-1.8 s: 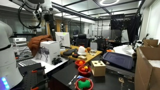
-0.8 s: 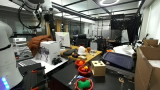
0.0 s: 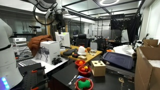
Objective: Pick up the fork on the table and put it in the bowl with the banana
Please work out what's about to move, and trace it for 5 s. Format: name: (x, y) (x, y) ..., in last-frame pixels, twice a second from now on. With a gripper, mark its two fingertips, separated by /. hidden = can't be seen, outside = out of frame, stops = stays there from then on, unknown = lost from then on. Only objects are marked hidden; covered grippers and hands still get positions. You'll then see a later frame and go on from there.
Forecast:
gripper: (64, 32)/(60, 34) (71, 37)/(66, 37) (73, 44)/(66, 44) (71, 50)/(64, 49) (72, 57)/(65, 55) (73, 63)/(67, 62) (70, 70)/(64, 69) (74, 71)/(68, 70) (77, 72)/(72, 70) (75, 73)/(70, 70) (73, 76)/(68, 73)

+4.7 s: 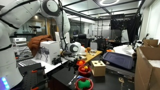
silver fork: (72, 80) (72, 80) (72, 80) (72, 80) (72, 80) (72, 80) (72, 80) (72, 80) (72, 77) (72, 73) (72, 65)
gripper: (75, 74)/(70, 71) (72, 77)/(67, 74) (73, 77)/(67, 75) (76, 78)/(70, 75) (76, 79)/(69, 77) (75, 81)/(69, 78) (75, 82)/(70, 80) (74, 81)/(72, 80) (72, 78)/(72, 78) (72, 74)/(72, 73) (72, 65)/(71, 65)

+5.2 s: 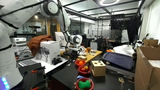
silver fork: (72, 62) (74, 60) (80, 59) (83, 61) (85, 64) (85, 66) (84, 67) stops
gripper: (72, 63)/(71, 63) (75, 61)/(74, 60) (80, 58)/(80, 58) (84, 61)/(83, 61) (86, 62)/(86, 62) (86, 65)/(85, 65) (86, 66)/(85, 66) (87, 63)/(82, 62) (83, 56)/(78, 56) (78, 51)/(72, 51) (78, 44)/(72, 44)

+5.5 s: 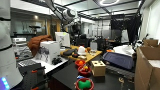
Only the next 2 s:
gripper: (80, 39)/(74, 39) (82, 34)/(76, 36) (87, 28)/(81, 30) stops

